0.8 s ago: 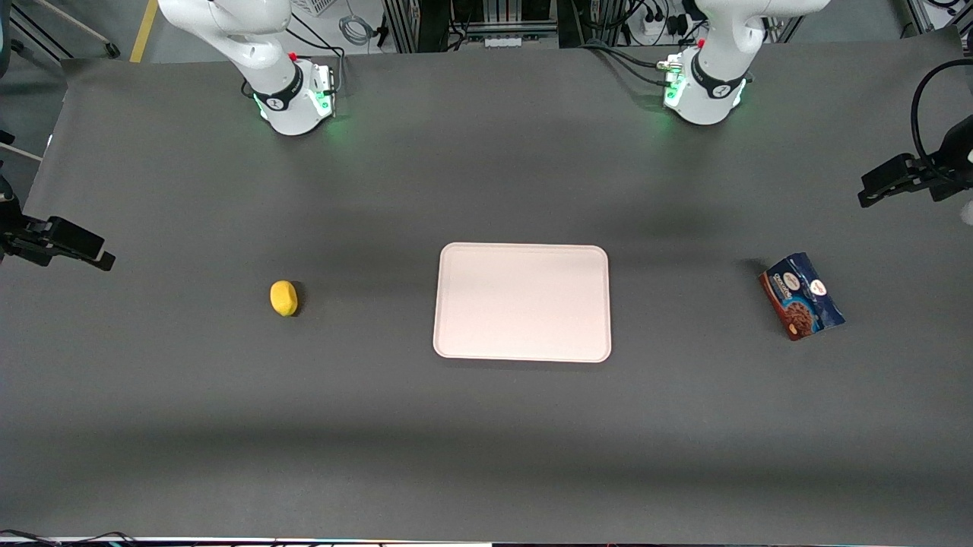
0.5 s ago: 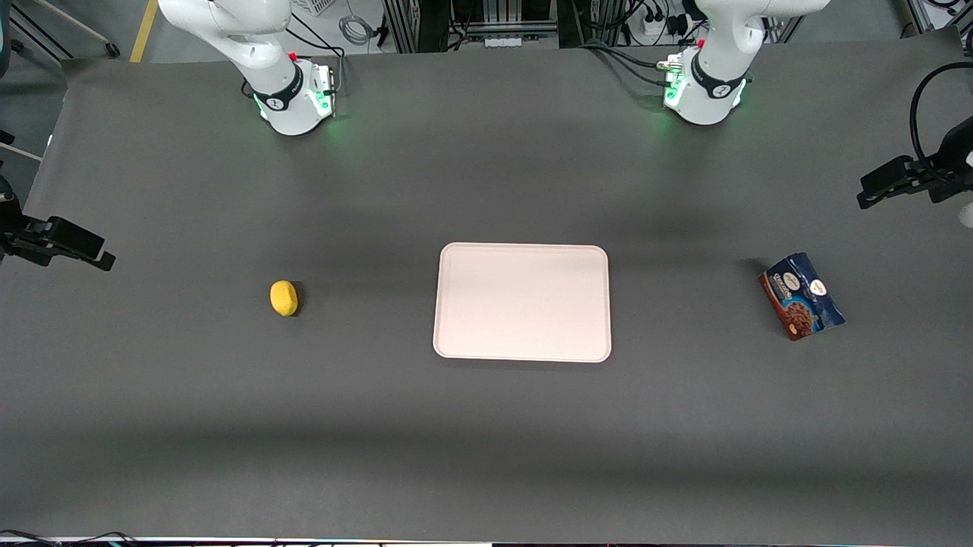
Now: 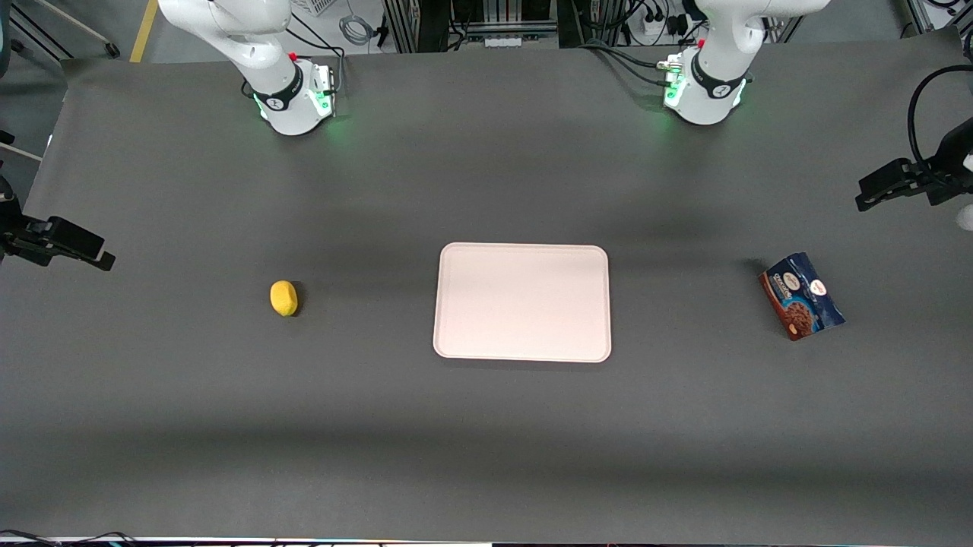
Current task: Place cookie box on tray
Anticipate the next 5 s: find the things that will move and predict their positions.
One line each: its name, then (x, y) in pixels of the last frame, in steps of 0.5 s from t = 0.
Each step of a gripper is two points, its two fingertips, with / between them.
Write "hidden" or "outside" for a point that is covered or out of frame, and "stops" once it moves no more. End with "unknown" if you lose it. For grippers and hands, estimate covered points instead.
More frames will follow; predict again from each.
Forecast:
blue cookie box: (801, 296) (801, 296) (801, 296) (801, 296) (802, 296) (805, 297) (831, 291) (864, 272) (709, 264) (626, 308) hidden
right gripper: (857, 205)/(861, 185) (876, 202)/(880, 182) (853, 258)/(855, 245) (828, 307)/(828, 298) (804, 307)/(808, 295) (806, 294)/(812, 281) (836, 281)/(842, 267) (873, 251)/(881, 237) (702, 242)/(720, 237) (606, 305)/(625, 303) (580, 308)/(602, 308)

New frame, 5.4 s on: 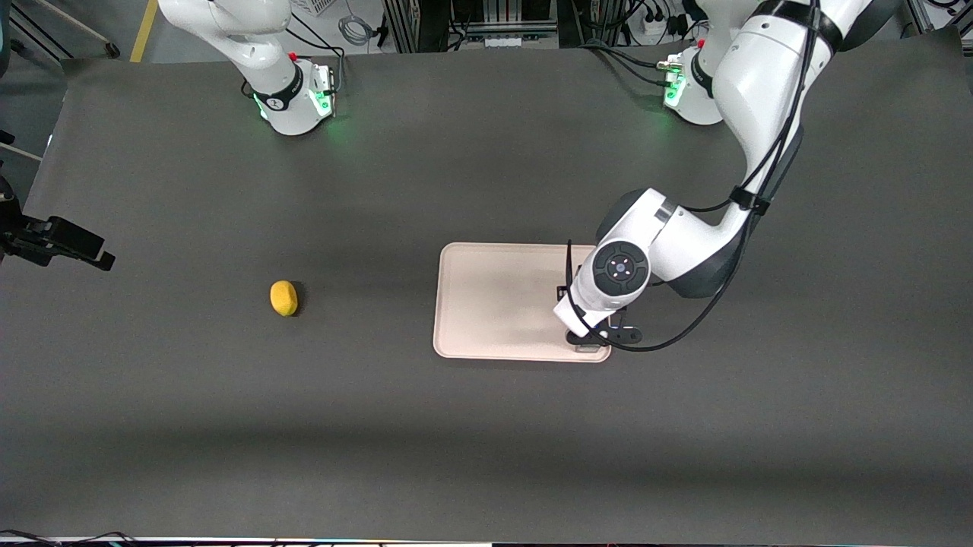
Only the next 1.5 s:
right gripper: (578, 307)/(602, 307) (683, 266)/(683, 249) (819, 218)/(816, 197) (810, 231)/(807, 211)

